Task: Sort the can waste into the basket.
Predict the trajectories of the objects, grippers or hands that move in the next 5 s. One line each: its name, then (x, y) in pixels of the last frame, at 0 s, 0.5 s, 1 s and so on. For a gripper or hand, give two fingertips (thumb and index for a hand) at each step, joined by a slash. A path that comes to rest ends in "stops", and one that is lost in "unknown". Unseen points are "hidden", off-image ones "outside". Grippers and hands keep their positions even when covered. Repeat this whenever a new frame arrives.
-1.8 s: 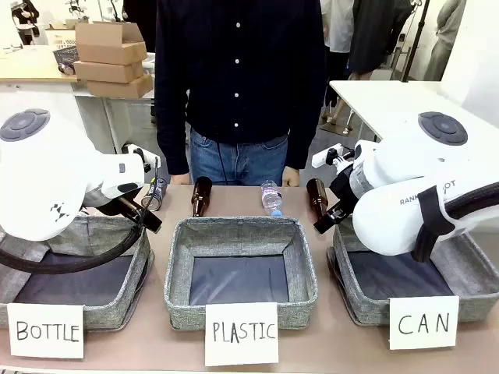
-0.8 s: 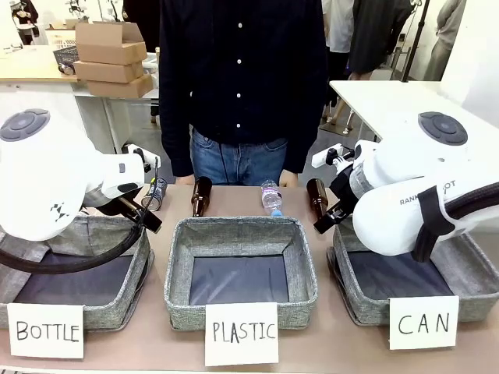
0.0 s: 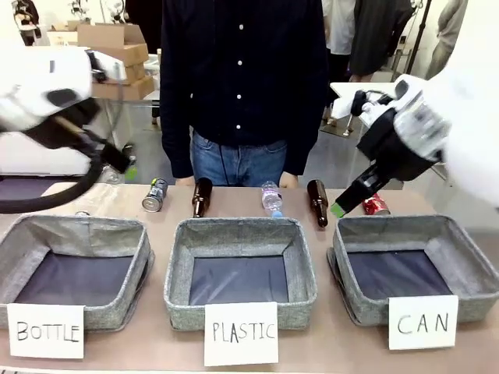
brown glass bottle: (317, 200) (317, 200) (317, 200) (317, 200) (317, 200) (318, 196) (281, 95) hidden hidden hidden hidden
hand on the left: (193, 186)/(186, 194) (193, 185)/(186, 193) (192, 184)/(186, 192) (192, 184)/(186, 192) (192, 184)/(186, 192) (191, 184)/(185, 192) (191, 184)/(184, 192) (191, 184)/(185, 192) (191, 184)/(185, 192) (201, 123)/(196, 128) (219, 20)/(216, 21)
hand on the right: (281, 188)/(288, 195) (280, 186)/(286, 194) (279, 186)/(286, 193) (279, 185)/(285, 192) (295, 185)/(314, 192) (304, 186)/(327, 192) (282, 89)/(286, 106) (252, 9)/(246, 22) (244, 0)/(239, 1) stops
robot's left gripper: (129, 174)/(95, 155) (123, 183)/(91, 166) (54, 150)/(54, 169) (3, 101)/(23, 142) outside/(11, 145) outside/(16, 147) (105, 139)/(85, 160) (149, 172)/(122, 182) (140, 150)/(115, 163) outside outside
robot's right gripper: (363, 189)/(336, 210) (390, 187)/(361, 207) (399, 178)/(398, 165) (417, 146)/(432, 104) (427, 148)/(444, 104) stops

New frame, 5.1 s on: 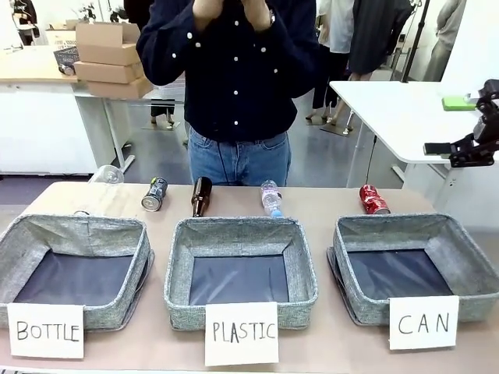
brown glass bottle: hidden hidden hidden (70, 274) (73, 276) (76, 278) (81, 280) stops
small plastic bottle with blue cap: (271, 198) (271, 198) (271, 198) (271, 198) (271, 198) (271, 198) (271, 198) (271, 198) (270, 178) (267, 100) hidden
hand on the left: (222, 0)/(220, 0) (183, 65)/(169, 68) (143, 131)/(119, 135) (104, 196)/(69, 203) (183, 184)/(175, 192) (178, 185)/(172, 192) (186, 185)/(179, 192) (189, 184)/(183, 192) stops
hand on the right: (241, 0)/(239, 0) (253, 61)/(254, 62) (266, 123)/(269, 125) (278, 184)/(285, 187) (268, 184)/(275, 189) (268, 185)/(275, 190) (267, 187)/(279, 192) (264, 193)/(281, 199) (258, 179)/(283, 182) (248, 91)/(275, 80) (247, 26)/(257, 23)
robot's left gripper: outside outside outside outside outside outside (112, 152)/(79, 154) (116, 166)/(83, 166) (140, 185)/(109, 184) (156, 202)/(126, 198) (173, 202)/(146, 200)

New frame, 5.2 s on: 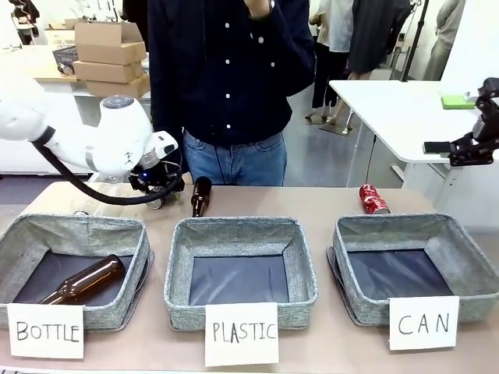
brown glass bottle: (201, 196) (201, 196) (201, 196) (201, 196) (201, 196) (201, 196) hidden hidden (201, 196) (214, 126) (231, 38)
small plastic bottle with blue cap: hidden (239, 235) (250, 279) stops
black can: (157, 193) (161, 193) (160, 193) (141, 173) (106, 176) (94, 192) (220, 207) (338, 220) (421, 229) (425, 242) (416, 262)
hand on the left: (190, 184)/(184, 192) outside outside (184, 184)/(177, 192) (180, 184)/(173, 192) (175, 184)/(168, 192) outside outside outside (210, 116)/(203, 123) (226, 37)/(225, 35)
hand on the right: (246, 0)/(249, 0) (239, 217)/(245, 236) (246, 253)/(256, 281) (267, 204)/(275, 217) (271, 185)/(278, 191) (265, 185)/(273, 191) outside outside outside (282, 184)/(288, 190) (281, 185)/(287, 191)
robot's left gripper: (178, 198)/(151, 196) (174, 200)/(167, 199) (172, 201)/(162, 200) (160, 189)/(160, 189) (120, 172)/(120, 172) (92, 199)/(92, 199) (166, 197)/(166, 197) (374, 241)/(374, 241) (432, 242)/(432, 242) (442, 255)/(425, 225) (441, 253)/(422, 223)
robot's right gripper: (424, 148)/(441, 104) (424, 148)/(441, 104) (424, 148)/(441, 104) (424, 148)/(441, 104) (425, 147)/(442, 104) (424, 148)/(441, 104) (448, 127)/(475, 79) outside outside stops

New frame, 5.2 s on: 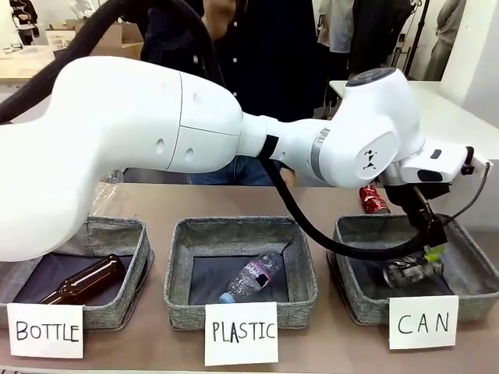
brown glass bottle: (238, 2) hidden hidden hidden hidden (208, 11) (84, 178) (53, 265) (55, 277) stops
hand on the left: (232, 5)/(234, 0) (230, 0)/(231, 0) (228, 0)/(229, 0) (225, 0)/(227, 0) (222, 0)/(224, 0) (219, 7)/(206, 0) (105, 171)/(61, 171) (71, 258)/(28, 264) (172, 170)/(164, 178) (192, 158)/(190, 166) (184, 175)/(179, 183)
hand on the right: (281, 185)/(287, 191) (281, 185)/(287, 191) (280, 184)/(286, 191) (280, 186)/(286, 193) (279, 185)/(286, 192) (279, 185)/(285, 192) (280, 185)/(288, 189) (281, 183)/(288, 186) (275, 184)/(282, 189) (272, 185)/(279, 191) (269, 185)/(277, 191)
robot's left gripper: (439, 250)/(422, 225) (436, 252)/(417, 224) (404, 222)/(376, 201) (282, 179)/(245, 181) (101, 125)/(93, 161) (90, 120)/(84, 158) stops
robot's right gripper: outside outside outside (448, 187)/(455, 174) (385, 172)/(378, 135) (383, 147)/(369, 105) (380, 152)/(368, 108) (383, 151)/(356, 125) (414, 142)/(375, 132) (416, 143)/(378, 125) (413, 163)/(377, 155)

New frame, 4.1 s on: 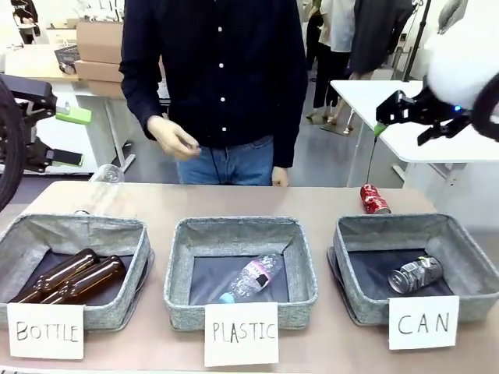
black can: (416, 275) (416, 275) (416, 275) (416, 275) (416, 275) (416, 275) (416, 275) (416, 275) (416, 275) (411, 272) (404, 266)
red can: (374, 200) (374, 200) (374, 200) (374, 200) (374, 200) (372, 201) (370, 201) (372, 199) (379, 193) (394, 208) (415, 239)
large clear plastic bottle: (97, 191) (97, 191) (97, 191) (97, 191) (112, 188) (171, 175) hidden hidden (228, 261) (228, 263) (228, 266)
hand on the left: (197, 145)/(198, 153) (190, 161)/(188, 170) (183, 178)/(177, 186) (172, 183)/(156, 190) (133, 174)/(87, 178) (189, 145)/(158, 159) (209, 55)/(188, 59) (222, 52)/(207, 56) (226, 181)/(208, 195) (217, 222)/(200, 238) (199, 205)/(187, 217)
robot's right gripper: (412, 140)/(374, 126) (418, 146)/(380, 129) (408, 169)/(373, 161) (386, 197)/(357, 188) (385, 197)/(356, 188) (374, 208)/(356, 204) (371, 206)/(361, 203) (373, 206)/(359, 203) (371, 191)/(356, 187) (421, 222)/(406, 222) (441, 233)/(421, 236)

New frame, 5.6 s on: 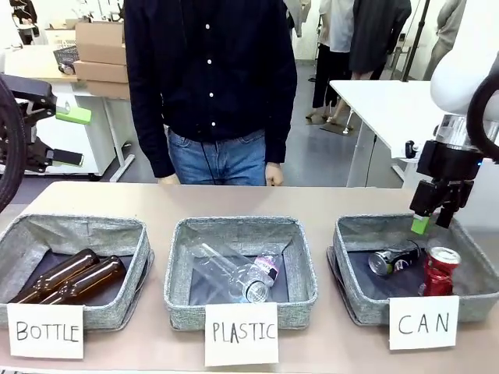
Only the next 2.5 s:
hand on the left: (179, 184)/(172, 192) (179, 184)/(172, 192) (181, 185)/(174, 192) (185, 185)/(178, 192) (190, 185)/(183, 192) (193, 185)/(186, 192)
hand on the right: (267, 184)/(274, 186) (269, 184)/(276, 188) (271, 185)/(278, 190) (274, 185)/(281, 191) (276, 185)/(283, 191) (278, 185)/(285, 192)
robot's right gripper: (442, 228)/(417, 232) (411, 220)/(387, 217) (328, 187)/(320, 146) (343, 155)/(351, 103) (335, 159)/(342, 106) (336, 159)/(342, 106)

